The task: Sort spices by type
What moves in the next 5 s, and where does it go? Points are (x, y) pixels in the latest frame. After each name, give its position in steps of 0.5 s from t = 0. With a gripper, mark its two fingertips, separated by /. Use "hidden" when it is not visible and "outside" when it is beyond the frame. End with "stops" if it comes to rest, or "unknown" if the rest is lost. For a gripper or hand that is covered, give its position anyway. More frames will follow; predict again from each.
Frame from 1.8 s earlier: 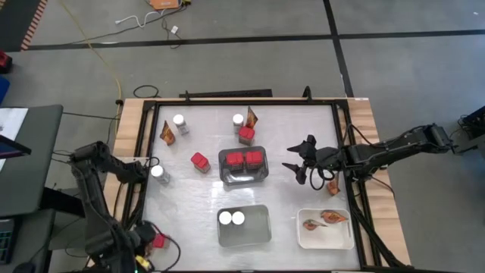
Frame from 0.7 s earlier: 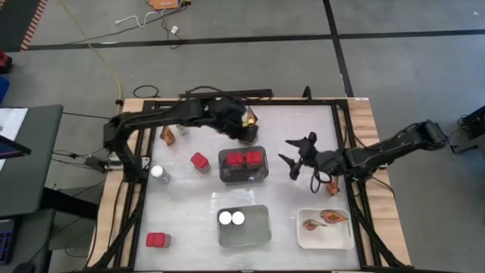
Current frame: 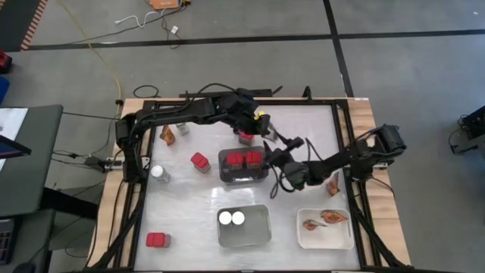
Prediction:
orange spice packet: (270, 133) (268, 136) (266, 137) (265, 139) (285, 149) (311, 156) (314, 167) (313, 174) (310, 173) (306, 172) (305, 172)
robot's left gripper: (269, 133)/(269, 133) (268, 136)/(268, 136) (268, 137)/(268, 137) (260, 138)/(264, 140) (246, 122)/(249, 127) (263, 148)/(263, 156) (284, 163)/(283, 172) (306, 172)/(304, 180) stops
robot's right gripper: (264, 141)/(276, 132) (264, 136)/(274, 130) (265, 136)/(267, 135) (265, 138)/(267, 136) (282, 148)/(284, 146) (312, 156)/(313, 154) (312, 168)/(312, 166) (312, 176)/(312, 173) (310, 174)/(310, 171) (303, 170)/(303, 168) (303, 171)/(303, 167)

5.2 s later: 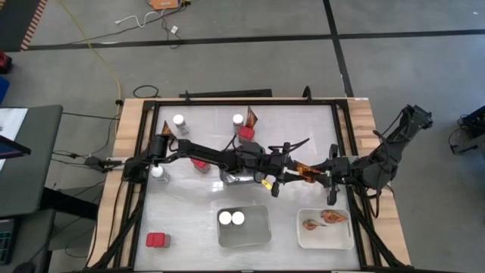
orange spice packet: (305, 172) (306, 168) (307, 166) (307, 166) (306, 167) hidden hidden hidden (314, 183) (321, 203) (328, 231)
robot's left gripper: (307, 173)/(307, 177) (307, 169)/(307, 173) (307, 169)/(307, 172) (306, 167)/(306, 170) (305, 169)/(304, 172) (305, 168)/(304, 171) (304, 169)/(304, 172) (304, 168)/(304, 173) (303, 164)/(302, 174) (286, 169)/(283, 178) (277, 176)/(275, 186)
robot's right gripper: (303, 171)/(303, 167) (303, 168)/(303, 164) (302, 163)/(303, 157) (310, 168)/(311, 154) (315, 169)/(315, 153) (305, 167)/(308, 154) (307, 170)/(309, 162) (308, 169)/(308, 168) (317, 176)/(317, 175) (328, 201)/(329, 201) (334, 231)/(334, 230)

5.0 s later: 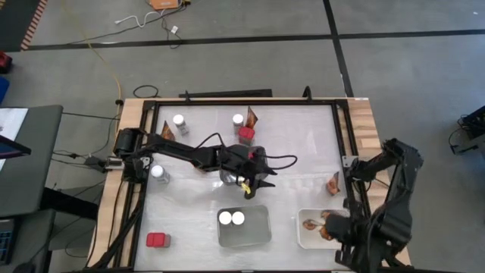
robot's left gripper: (277, 176)/(275, 186) (278, 182)/(276, 193) (276, 187)/(274, 199) (276, 186)/(274, 198) (276, 187)/(273, 198) (276, 187)/(274, 198) (276, 187)/(274, 198) (276, 186)/(274, 198) (274, 182)/(272, 193) (265, 171)/(265, 181) (245, 169)/(246, 180)
robot's right gripper: (334, 231)/(334, 230) (340, 236)/(340, 235) (336, 232)/(336, 232) (335, 231)/(335, 229) (335, 231)/(335, 229) (335, 231)/(335, 229) (335, 229)/(336, 225) (337, 231)/(339, 220) (331, 222)/(336, 211) (303, 201)/(307, 191) (306, 168)/(311, 163)

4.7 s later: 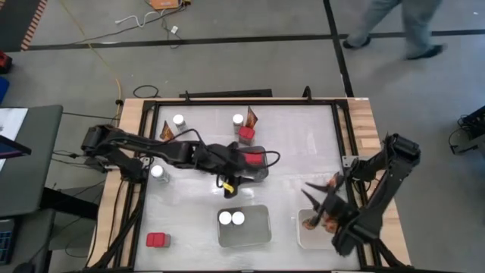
robot's left gripper: (254, 169)/(254, 180) (239, 168)/(241, 178) (226, 156)/(229, 166) (219, 150)/(221, 160) (215, 153)/(218, 162) (214, 153)/(217, 162) (211, 148)/(215, 157) (203, 144)/(207, 152) stops
robot's right gripper: (301, 188)/(306, 181) (309, 164)/(313, 158) (292, 164)/(295, 157) (272, 134)/(276, 128) (275, 133)/(281, 126) (271, 139)/(284, 127) (251, 134)/(262, 122) (243, 131)/(252, 118) (243, 136)/(250, 123) (244, 143)/(250, 129) (245, 141)/(249, 133)

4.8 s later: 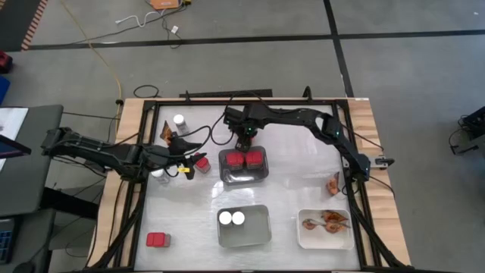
red-lidded spice jar: (246, 136) hidden hidden hidden (253, 166) hidden hidden hidden hidden hidden hidden
robot's right gripper: (245, 141)/(249, 132) (245, 138)/(249, 129) (254, 152)/(256, 140) (249, 178)/(249, 166) (254, 175)/(254, 164) (256, 176)/(255, 165) stops

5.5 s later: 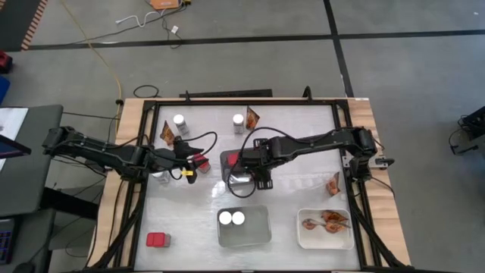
robot's left gripper: (205, 150)/(209, 158) (205, 150)/(209, 159) (205, 151)/(209, 158) (205, 151)/(208, 159) (204, 151)/(208, 159) (204, 151)/(208, 159) (204, 150)/(208, 158) (202, 144)/(209, 157) (201, 143)/(209, 156) (187, 138)/(193, 154) (168, 153)/(173, 169)
robot's right gripper: (258, 174)/(258, 160) (280, 163)/(282, 149) (278, 151)/(282, 138) (281, 135)/(288, 125) (282, 136)/(288, 125) (283, 138)/(289, 127) (283, 142)/(287, 131) stops

